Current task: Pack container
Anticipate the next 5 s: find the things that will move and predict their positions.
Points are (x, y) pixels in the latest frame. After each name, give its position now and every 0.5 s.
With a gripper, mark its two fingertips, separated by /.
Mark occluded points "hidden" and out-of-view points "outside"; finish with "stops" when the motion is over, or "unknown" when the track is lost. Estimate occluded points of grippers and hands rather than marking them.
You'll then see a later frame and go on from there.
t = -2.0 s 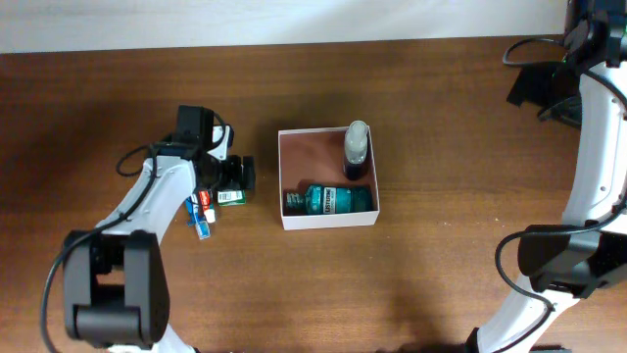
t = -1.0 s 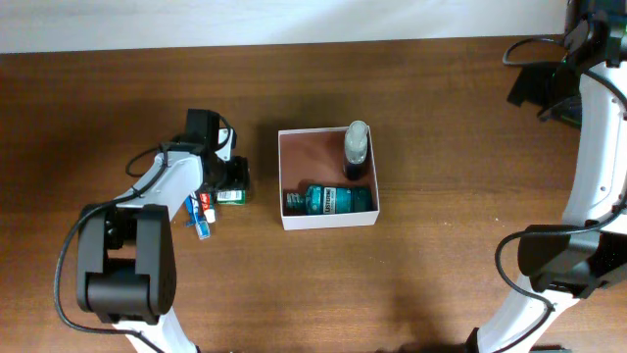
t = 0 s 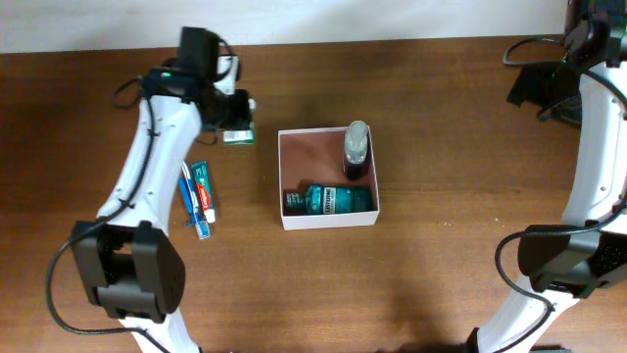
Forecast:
green and white soap packet: (239, 126) (289, 157) (308, 172) (303, 167) (300, 160) (300, 164) (303, 168) (309, 165) (314, 162) stops
robot's left gripper: (232, 119)/(252, 118) (300, 143)/(319, 149) (299, 160)/(318, 166) (293, 156)/(312, 161) (290, 149)/(308, 154) (290, 155)/(308, 160) (292, 158)/(309, 164) (297, 164)/(314, 170) (303, 116)/(322, 121) (252, 116)/(271, 121) (197, 129)/(218, 125)

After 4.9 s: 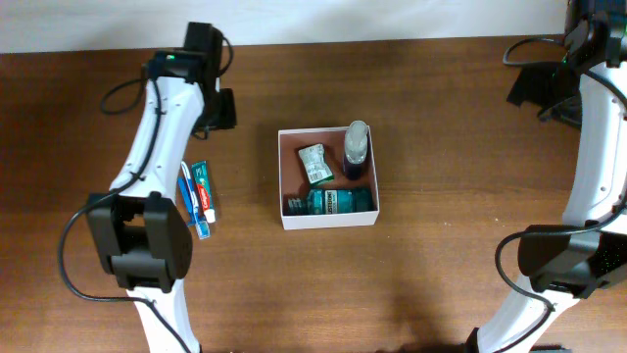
red and green toothpaste tube: (204, 191) (204, 191) (204, 191) (204, 191) (204, 191) (204, 191) (204, 191) (207, 190) (208, 170) (248, 134) (291, 143)
robot's left gripper: (201, 126)/(223, 124) (203, 171)/(222, 166) (205, 184)/(225, 179) (197, 190)/(216, 185) (196, 190)/(215, 185) (197, 185)/(215, 180) (201, 191)/(216, 187) (204, 190)/(214, 187) (209, 173)/(211, 172) (243, 117)/(245, 117) (298, 139)/(301, 139)

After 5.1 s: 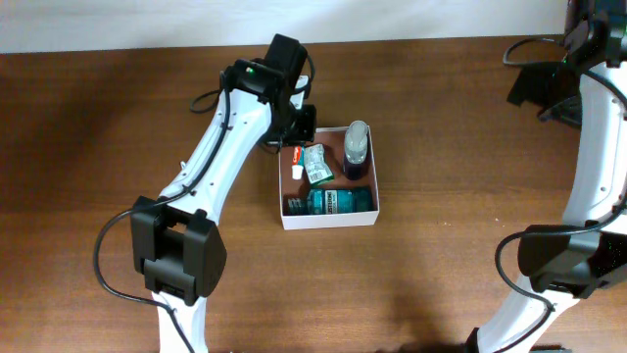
red and green toothpaste tube: (299, 147) (295, 169) (294, 174) (288, 176) stops
robot's left gripper: (300, 140)/(303, 140) (295, 162)/(298, 162) (291, 162)/(302, 162) (295, 158)/(309, 158) (240, 111)/(259, 110) (192, 136)/(205, 134) (194, 169)/(203, 168) (195, 186)/(204, 183) (187, 185)/(194, 183) stops

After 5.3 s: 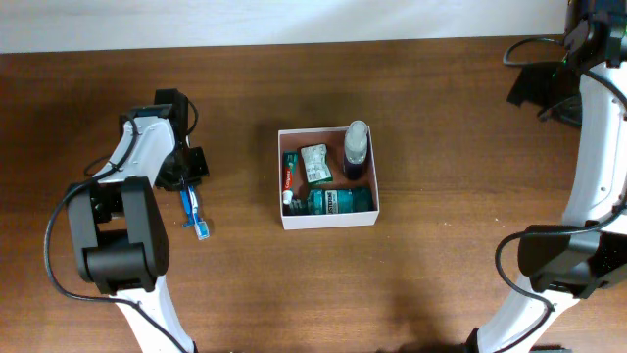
blue and white capped toothbrush: (195, 201) (195, 201) (195, 201) (197, 202) (219, 168) (268, 159) (300, 172) (302, 178) (302, 179) (307, 180) (310, 180)
robot's left gripper: (186, 189)/(192, 187) (188, 189)/(196, 187) (189, 191)/(198, 188) (195, 192)/(196, 192) (199, 149)/(200, 148) (280, 136)/(281, 136) (308, 149)/(310, 149) (308, 154)/(309, 154) (307, 157)/(308, 157) (312, 166)/(322, 168) (306, 126)/(320, 129)

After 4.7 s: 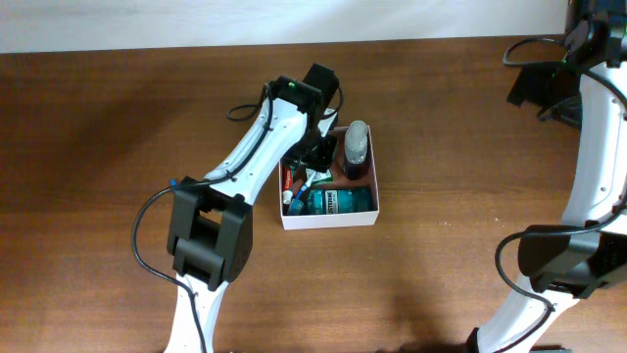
blue disposable razor: (184, 205) hidden hidden (184, 205) (184, 205) (184, 205) (183, 204) (182, 203) (183, 190) (219, 136) (282, 133)
robot's left gripper: (309, 165)/(325, 169) (273, 102)/(282, 102) (162, 125)/(179, 116) (176, 188)/(194, 179) (175, 195)/(202, 184) (174, 211)/(194, 203) (177, 213)/(191, 208) (182, 207)/(186, 205) (184, 197)/(186, 196) (218, 127)/(220, 127) (287, 127)/(289, 126)

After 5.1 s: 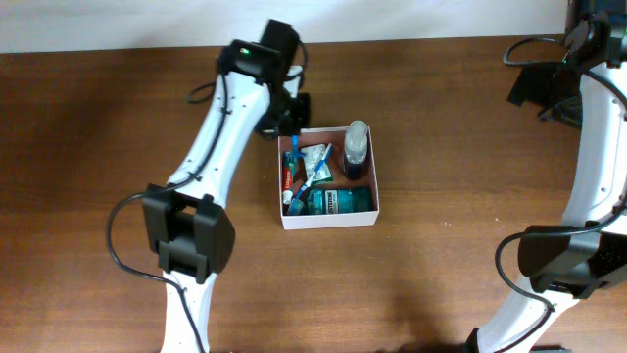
blue disposable razor: (296, 135) (319, 150) (326, 170) (337, 173) stops
robot's left gripper: (296, 132)/(299, 132) (322, 147)/(324, 147) (327, 169)/(330, 169) (329, 171)/(339, 172) (320, 157)/(331, 158) (193, 78)/(220, 68) (154, 91)/(197, 71) stops
robot's right gripper: (522, 104)/(576, 126) (522, 104)/(576, 126) (522, 104)/(576, 126) (522, 104)/(576, 126) (522, 104)/(576, 126) (522, 104)/(576, 126) (522, 104)/(576, 126) (522, 104)/(576, 126) (522, 104)/(577, 125) (560, 14)/(624, 44) (611, 57)/outside

